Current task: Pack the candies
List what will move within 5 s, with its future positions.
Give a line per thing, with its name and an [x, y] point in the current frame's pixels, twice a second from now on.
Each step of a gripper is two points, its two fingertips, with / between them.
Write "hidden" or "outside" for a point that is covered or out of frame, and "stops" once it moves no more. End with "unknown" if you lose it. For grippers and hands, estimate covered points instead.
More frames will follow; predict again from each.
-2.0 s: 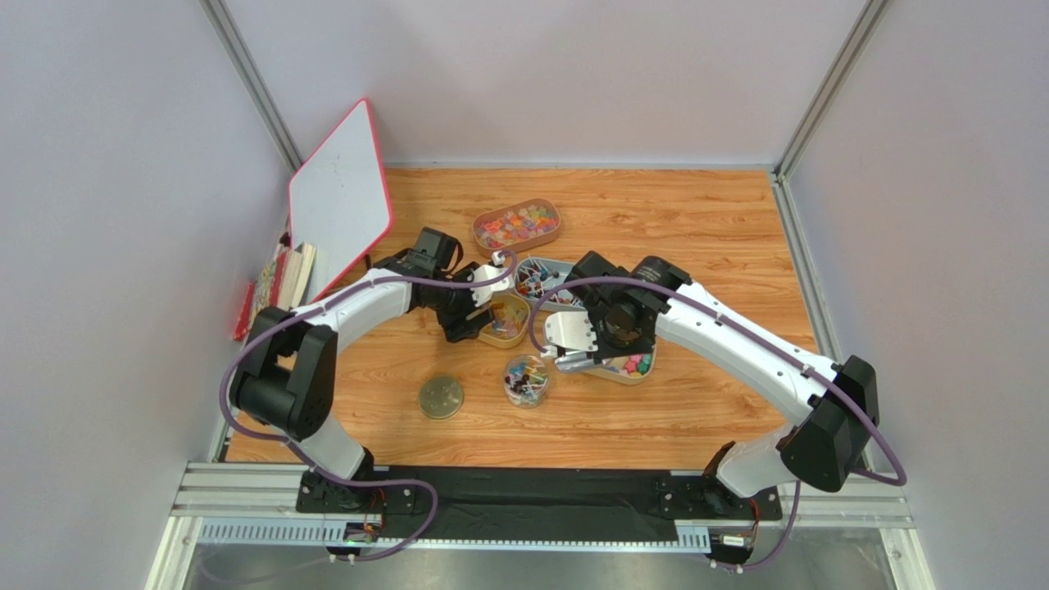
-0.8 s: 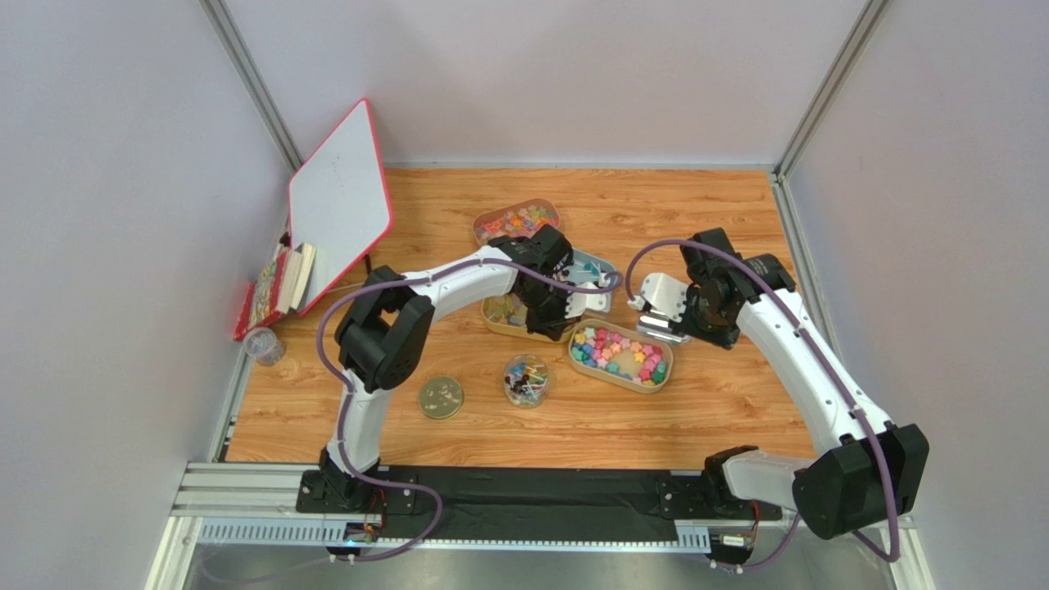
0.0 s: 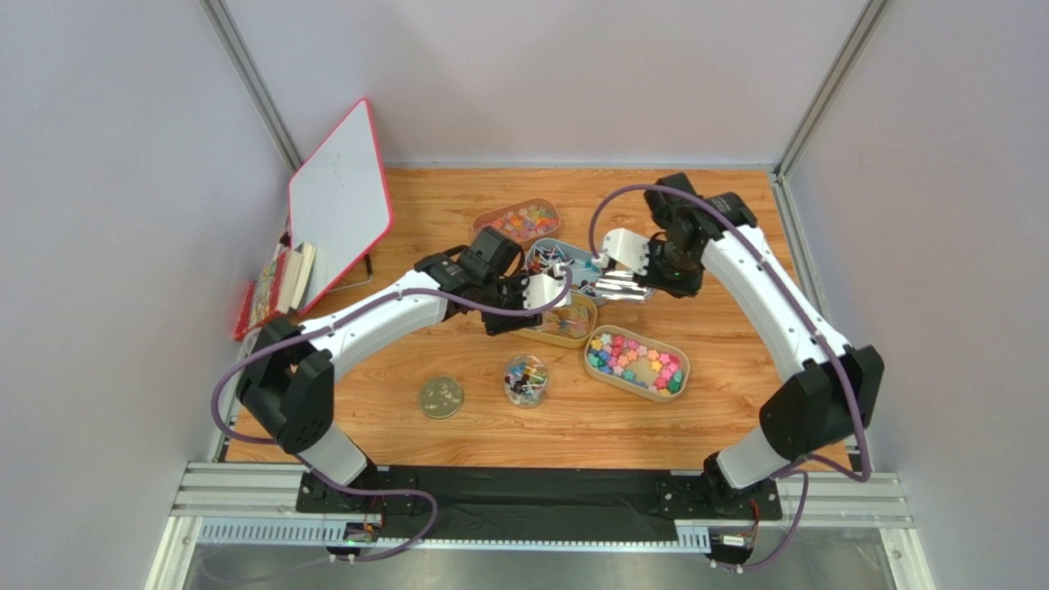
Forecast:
metal scoop: [623, 288] [595, 292] [601, 305] [588, 314] [570, 313] [557, 312] [548, 312] [538, 312] [529, 315] [526, 318] [563, 309]
robot's left gripper: [514, 306]/[517, 329] [476, 298]/[485, 316] [470, 295]/[482, 309] [476, 306]/[488, 318] [475, 324]/[488, 336] [487, 328]/[500, 338] [485, 327]/[498, 335] [478, 322]/[491, 330] [475, 321]/[489, 330] [466, 321]/[481, 330] [467, 313]/[480, 326]
robot's right gripper: [678, 294]/[679, 289] [643, 290]/[643, 286] [648, 300]/[649, 295] [641, 303]/[640, 299] [623, 294]/[622, 290] [616, 296]/[616, 292] [612, 310]/[612, 306] [597, 316]/[597, 312] [592, 323]/[593, 319] [583, 327]/[584, 324] [619, 330]/[620, 327]

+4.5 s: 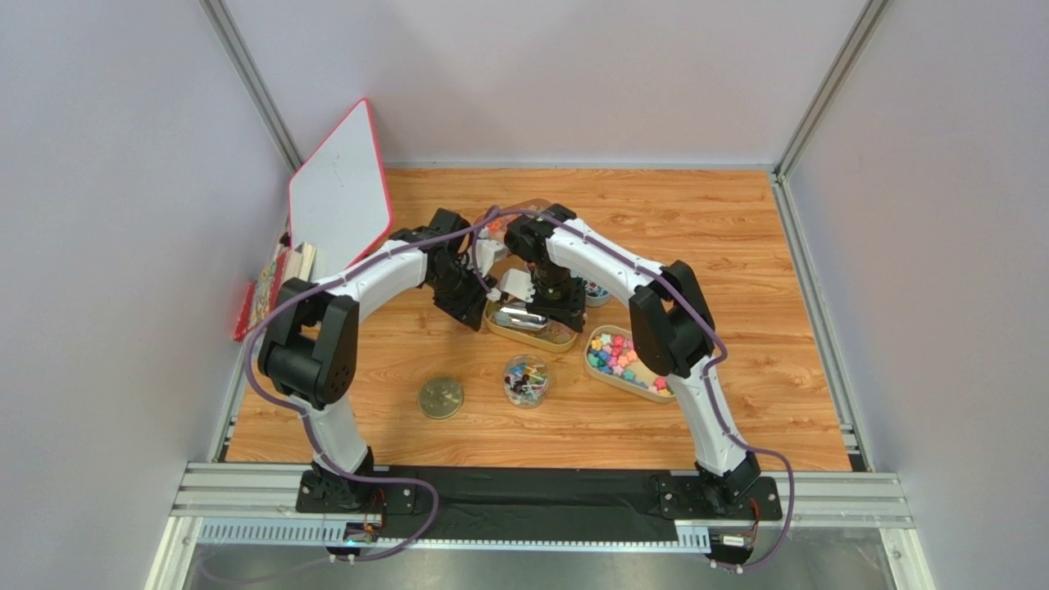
metal scoop: [526, 318] [567, 308] [569, 331] [554, 346] [539, 360] [533, 344] [544, 328] [546, 318] [556, 323] stops
robot's left gripper: [466, 320]/[480, 330] [467, 311]/[480, 324] [435, 283]/[467, 312] [439, 288]/[473, 314] [450, 292]/[482, 315] [467, 303]/[491, 321] [513, 320]/[524, 326] [526, 316]/[531, 317] [532, 322]/[532, 322] stops
robot's right gripper: [583, 327]/[584, 324] [619, 332]/[620, 328] [635, 336]/[635, 332] [626, 324]/[625, 320] [615, 317]/[613, 313] [613, 315]/[611, 311] [629, 323]/[629, 318] [614, 316]/[614, 312] [636, 355]/[639, 328] [623, 358]/[626, 331] [608, 334]/[609, 323]

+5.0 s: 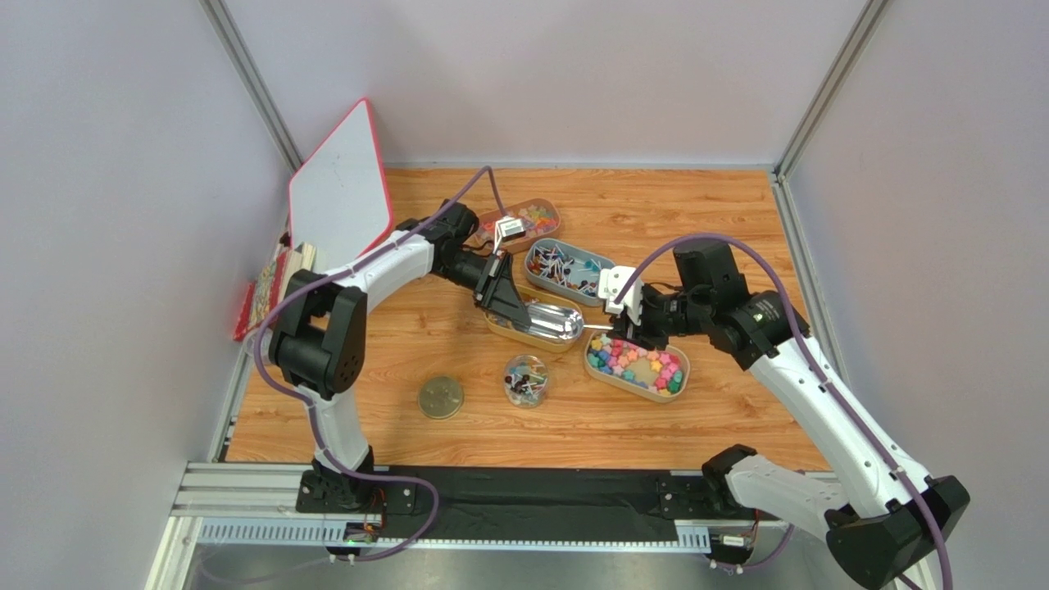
metal scoop: [561, 323] [559, 321] [559, 321] [568, 313] [593, 322] [584, 299] [579, 297] [593, 308] [583, 308] [564, 308] [554, 311]
robot's left gripper: [531, 324]/[531, 324] [530, 323]/[530, 323] [530, 322]/[530, 322] [518, 317]/[524, 319] [471, 309]/[476, 313] [472, 313]/[476, 315] [485, 315]/[489, 318] [497, 331]/[500, 334] stops
robot's right gripper: [608, 334]/[609, 323] [605, 329]/[606, 324] [605, 332]/[606, 326] [620, 316]/[620, 313] [632, 317]/[632, 314] [615, 292]/[616, 288] [610, 281]/[610, 278] [632, 296]/[632, 292] [621, 298]/[621, 294] [604, 293]/[604, 290] [594, 304]/[594, 301]

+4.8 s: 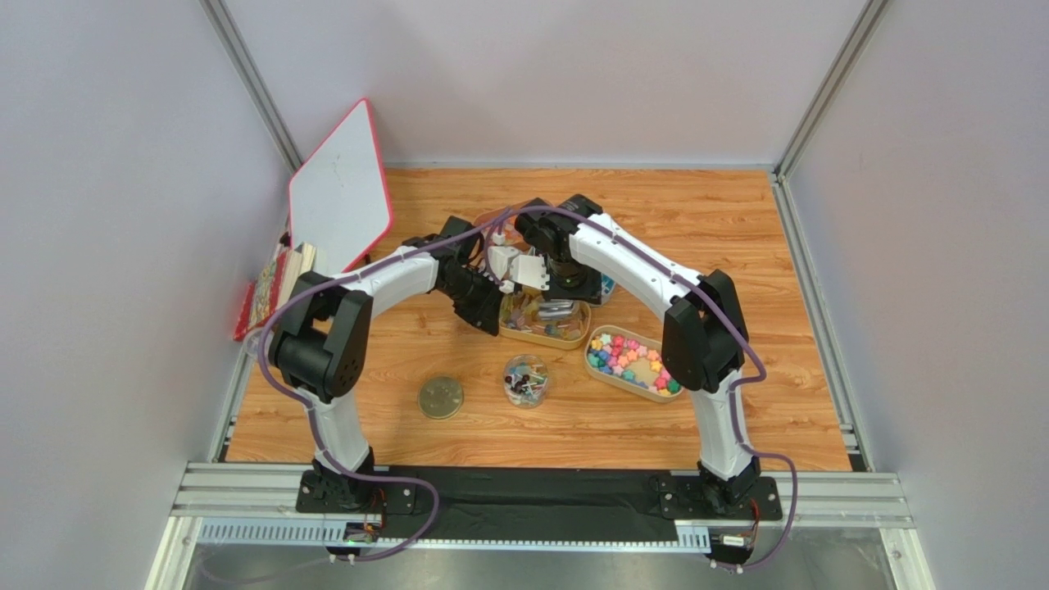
metal scoop: [557, 310] [548, 313] [541, 316] [536, 316] [531, 312] [531, 311] [533, 310] [534, 309] [536, 308] stops
robot's left gripper: [495, 331]/[498, 334] [494, 330]/[497, 333] [488, 329]/[495, 332] [472, 326]/[482, 332] [481, 313]/[481, 313] [483, 328]/[483, 328] [496, 329]/[496, 329] [497, 328]/[497, 328] [496, 328]/[496, 328] [488, 322]/[492, 323] [483, 302]/[487, 304]
robot's right gripper: [598, 300]/[598, 296] [591, 308]/[591, 304] [582, 317]/[583, 314] [583, 324]/[584, 321] [583, 324]/[584, 321] [589, 330]/[590, 327] [593, 326]/[594, 323] [591, 318]/[592, 315] [589, 322]/[590, 319] [599, 329]/[600, 327] [599, 330]/[600, 327]

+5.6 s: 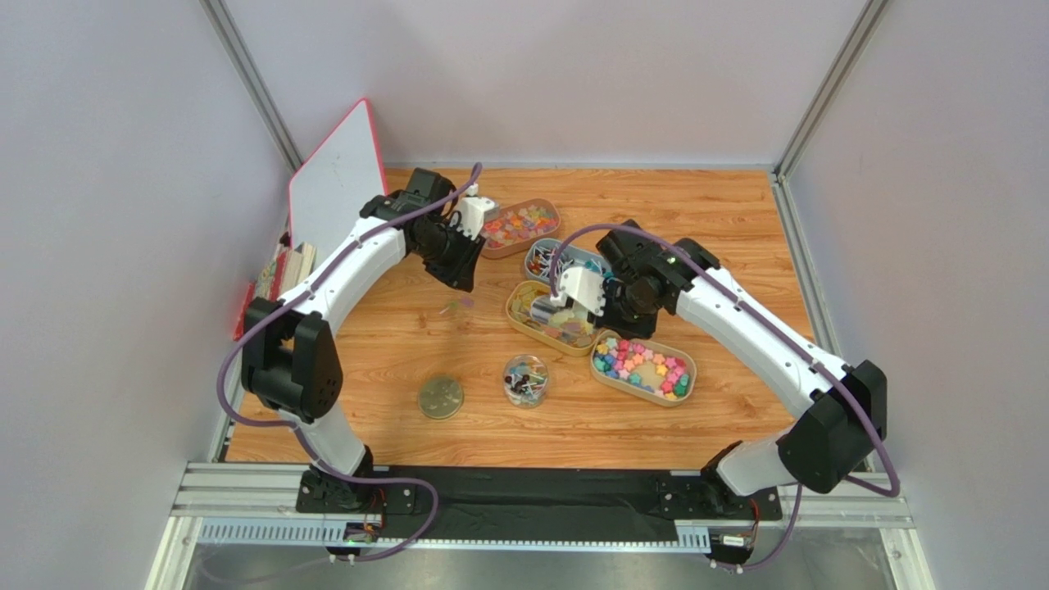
pink tray of gummy candies: [516, 226] [516, 226] [516, 226] [516, 226] [516, 226] [516, 226] [516, 226] [516, 226] [503, 233] [481, 259] [470, 279]
metal scoop: [562, 315] [552, 352] [542, 361] [532, 369] [528, 369] [580, 328] [614, 311] [620, 310] stops
robot's left gripper: [464, 284]/[472, 289] [456, 284]/[468, 293] [459, 275]/[472, 285] [460, 272]/[473, 282] [465, 261]/[478, 272] [497, 224]/[505, 239] [503, 235]/[509, 249] [512, 246]/[513, 249] [500, 257]/[500, 257] [466, 280]/[466, 280] [452, 302]/[452, 302]
robot's right gripper: [627, 335]/[627, 331] [623, 351]/[623, 347] [614, 331]/[613, 328] [617, 316]/[615, 313] [615, 309]/[613, 306] [681, 304]/[681, 300] [689, 324]/[690, 321] [692, 325]/[693, 321] stops

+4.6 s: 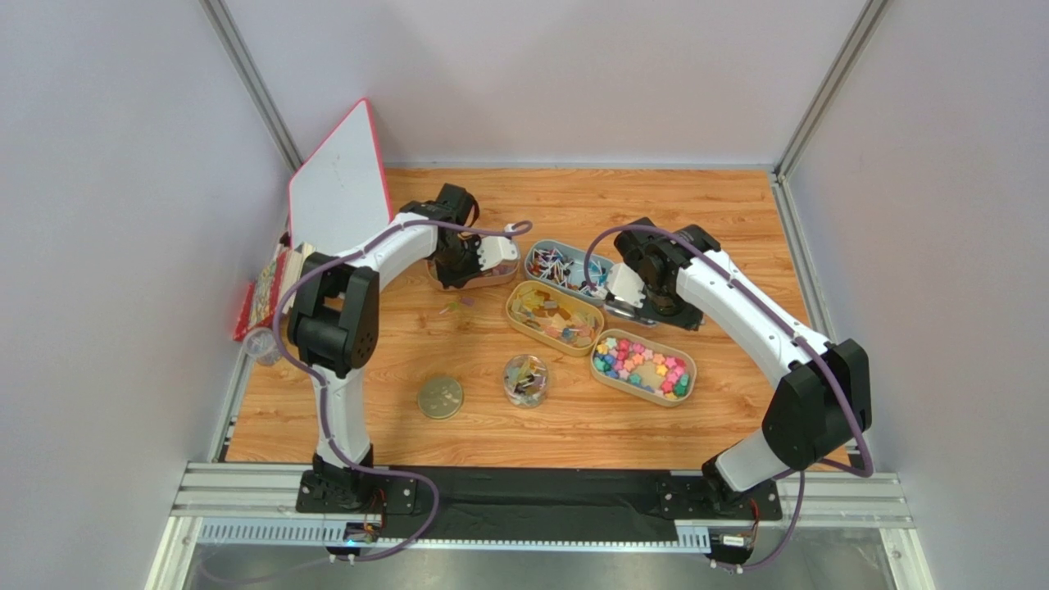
yellow oval candy tray: [554, 318] [554, 318] [568, 328] [619, 335] [661, 333] stops
beige tray of multicoloured candies: [643, 367] [643, 367] [662, 373] [707, 392] [719, 398] stops
pink tray of gummy candies: [475, 265] [468, 283] [478, 306] [525, 320] [561, 326] stops
metal scoop: [628, 308] [628, 308] [629, 306] [643, 298] [652, 309] [649, 313] [624, 310] [599, 312] [586, 303] [575, 310] [575, 308]
robot's left gripper: [461, 286]/[461, 286] [449, 305]/[449, 305] [452, 323]/[452, 323] [499, 340]/[499, 340] [543, 345]/[543, 349] [543, 306]/[544, 332] [548, 293]/[555, 296] [557, 291]/[563, 292] [563, 293]/[567, 294] [566, 298]/[566, 298] [561, 301]/[561, 301]
robot's right gripper: [697, 325]/[699, 321] [698, 325]/[699, 321] [700, 323]/[701, 319] [714, 317]/[715, 314] [723, 332]/[725, 329] [721, 334]/[722, 330] [700, 324]/[701, 320] [670, 319]/[670, 316] [652, 309]/[652, 305] [646, 312]/[646, 308] [649, 326]/[653, 300]

